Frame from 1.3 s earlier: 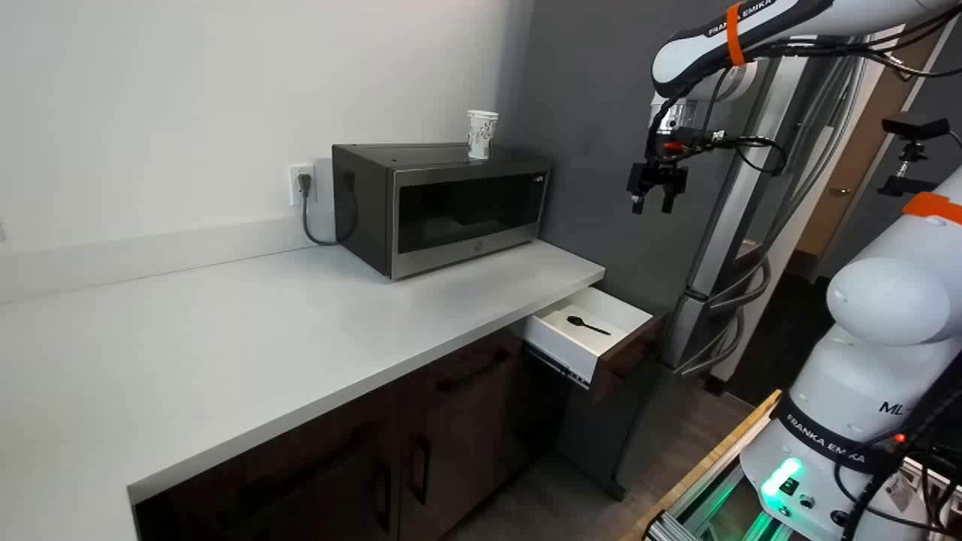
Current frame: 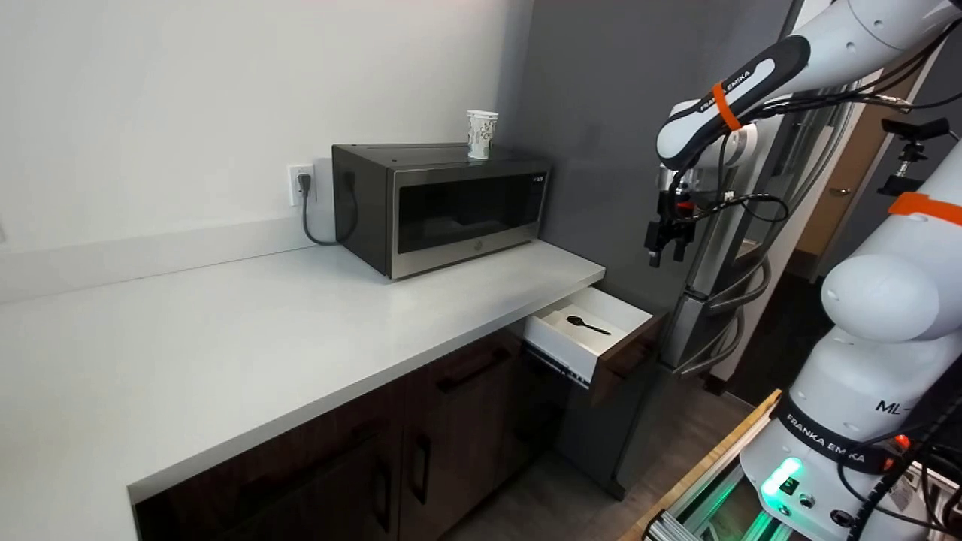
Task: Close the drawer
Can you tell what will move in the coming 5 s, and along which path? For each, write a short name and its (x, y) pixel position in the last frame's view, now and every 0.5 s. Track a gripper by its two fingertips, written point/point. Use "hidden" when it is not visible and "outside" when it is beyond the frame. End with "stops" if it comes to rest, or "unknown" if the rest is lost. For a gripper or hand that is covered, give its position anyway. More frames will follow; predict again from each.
dark wooden drawer with white interior: (592, 341) (592, 341) (592, 341) (592, 341) (590, 341) (586, 339) (577, 334) (567, 329) (556, 324) (540, 316) (533, 313)
black plastic spoon: (586, 325) (586, 325) (586, 325) (586, 325) (585, 324) (581, 322) (572, 317) (563, 312) (552, 306) hidden hidden
gripper: (677, 261)/(656, 267) (687, 292)/(668, 299) (681, 302)/(662, 310) (672, 337)/(662, 344) (649, 351)/(649, 352) (630, 349)/(630, 349) (608, 338)/(608, 338) (596, 333)/(596, 333) (587, 329)/(586, 329) (563, 323)/(563, 324) (551, 320)/(551, 320)

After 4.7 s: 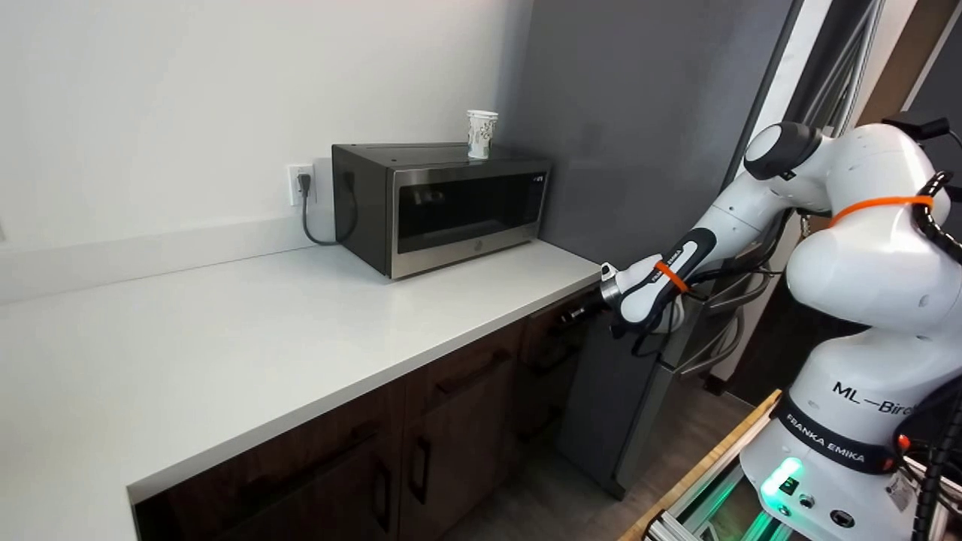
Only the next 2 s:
gripper: (558, 322)/(558, 322) (551, 320)/(551, 320) (561, 316)/(558, 319) (584, 297)/(574, 311) (594, 291)/(578, 306)

